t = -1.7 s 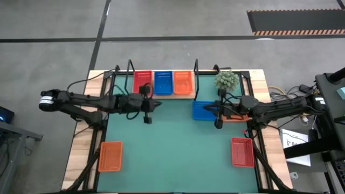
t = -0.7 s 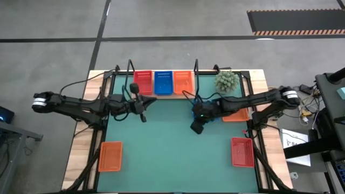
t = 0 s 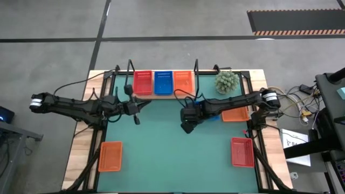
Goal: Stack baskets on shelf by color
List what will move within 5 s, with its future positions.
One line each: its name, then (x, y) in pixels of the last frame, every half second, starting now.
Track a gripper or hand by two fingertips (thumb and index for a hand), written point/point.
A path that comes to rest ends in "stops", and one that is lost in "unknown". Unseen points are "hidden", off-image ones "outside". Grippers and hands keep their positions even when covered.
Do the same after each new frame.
blue plastic basket: (206, 110) (203, 112) (200, 113) (186, 117) (167, 112) (165, 91) (164, 78) (164, 80) stops
robot's left gripper: (151, 100)/(151, 100) (148, 100)/(148, 100) (148, 100)/(148, 100) (148, 100)/(148, 100) (148, 100)/(148, 100) (148, 98)/(148, 98) (147, 97)/(147, 97) (147, 97)/(147, 97) (148, 98)/(148, 98) (149, 99)/(149, 99) (159, 112)/(159, 112)
robot's right gripper: (191, 122)/(193, 119) (190, 115)/(195, 112) (191, 118)/(192, 117) (187, 138)/(187, 138) (174, 119)/(174, 119) (168, 92)/(168, 92) (169, 89)/(169, 89) (168, 89)/(168, 87) (169, 101)/(169, 97) (167, 118)/(167, 118) (173, 121)/(173, 121)

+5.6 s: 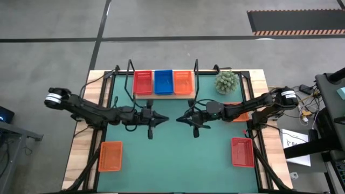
orange plastic basket: (111, 156) (111, 156) (111, 156) (111, 156) (111, 156) (111, 156) (115, 157) (125, 159) (136, 160) (146, 153) (156, 144)
robot's left gripper: (168, 118)/(168, 118) (169, 122)/(169, 122) (155, 137)/(155, 137) (126, 153)/(127, 153) (116, 152)/(123, 154) (119, 155)/(123, 156) (122, 156)/(122, 156) (123, 154)/(123, 154) (141, 164)/(141, 164) (163, 149)/(163, 149) (162, 145)/(162, 145)
robot's right gripper: (176, 119)/(176, 119) (184, 120)/(184, 120) (193, 120)/(193, 120) (195, 120)/(195, 120) (195, 121)/(195, 121) (195, 121)/(195, 121) (195, 121)/(195, 121) (195, 121)/(195, 121) (195, 121)/(195, 121) (195, 121)/(195, 121) (191, 130)/(189, 126)

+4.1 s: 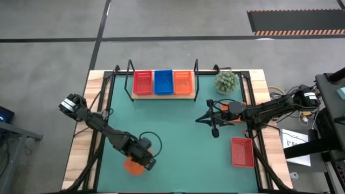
orange plastic basket: (138, 161) (148, 151) (158, 142) (166, 132) (166, 123) (167, 114) (168, 105) (174, 96) (179, 87) (182, 82) (183, 83)
robot's left gripper: (145, 162)/(145, 162) (163, 148)/(163, 148) (161, 145)/(161, 145) (161, 143)/(161, 143) (161, 141)/(161, 141) (162, 133)/(159, 138) (155, 125)/(154, 129) (152, 122)/(151, 126) stops
robot's right gripper: (195, 121)/(195, 121) (196, 122)/(196, 122) (188, 133)/(186, 127) (172, 140)/(168, 133) (171, 141)/(168, 138) (172, 139)/(172, 139) (173, 113)/(173, 113) (178, 90)/(178, 90) (180, 89)/(180, 89) stops

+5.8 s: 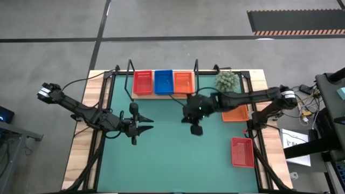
red plastic basket: (242, 152) (242, 152) (242, 152) (242, 152) (242, 152) (226, 149) (210, 147) (198, 145) stops
robot's left gripper: (153, 122)/(153, 126) (153, 122)/(153, 126) (153, 121)/(153, 125) (153, 121)/(153, 125) (153, 121)/(153, 125) (153, 121)/(153, 125) (155, 121)/(155, 126) (168, 131)/(168, 136) (184, 145)/(184, 150) (190, 160)/(189, 165) (196, 161)/(195, 166)
robot's right gripper: (181, 120)/(181, 120) (195, 134)/(195, 134) (214, 144)/(215, 144) (228, 158)/(234, 153) (230, 154)/(236, 150) (193, 145)/(196, 141) (184, 142)/(185, 134) (186, 136)/(186, 129) (196, 124)/(196, 119) (199, 127)/(198, 124) (203, 143)/(202, 141)

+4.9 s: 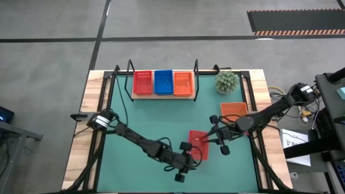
red plastic basket: (198, 145) (198, 145) (198, 145) (195, 140) (175, 124) (160, 103) (147, 82) (145, 80) (144, 82) stops
robot's left gripper: (196, 164)/(195, 169) (197, 155)/(197, 159) (197, 155)/(197, 160) (195, 154)/(195, 154) (175, 141)/(175, 141) (151, 100)/(151, 100) (147, 90)/(147, 90) (147, 90)/(147, 90) (146, 89)/(146, 91) (148, 87)/(148, 89) (149, 83)/(150, 85)

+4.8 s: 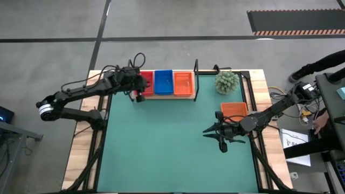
human hand: (314, 128)/(315, 134) (313, 127)/(314, 133) (312, 126)/(313, 132) (314, 118)/(315, 123) (316, 112)/(317, 115) outside outside outside outside outside outside
robot's left gripper: (149, 83)/(150, 85) (150, 86)/(150, 88) (149, 91)/(149, 93) (151, 100)/(151, 101) (147, 96)/(147, 96) (145, 79)/(145, 79) (148, 86)/(148, 86) (151, 91)/(151, 91) (151, 88)/(151, 88) (160, 109)/(160, 109) (161, 106)/(161, 106)
robot's right gripper: (203, 135)/(203, 133) (203, 135)/(203, 133) (203, 135)/(203, 133) (202, 133)/(202, 131) (200, 131)/(200, 129) (200, 131)/(199, 129) (200, 131)/(199, 129) (200, 131)/(200, 129) (200, 131)/(199, 128) (203, 117)/(203, 117) (213, 114)/(217, 112)

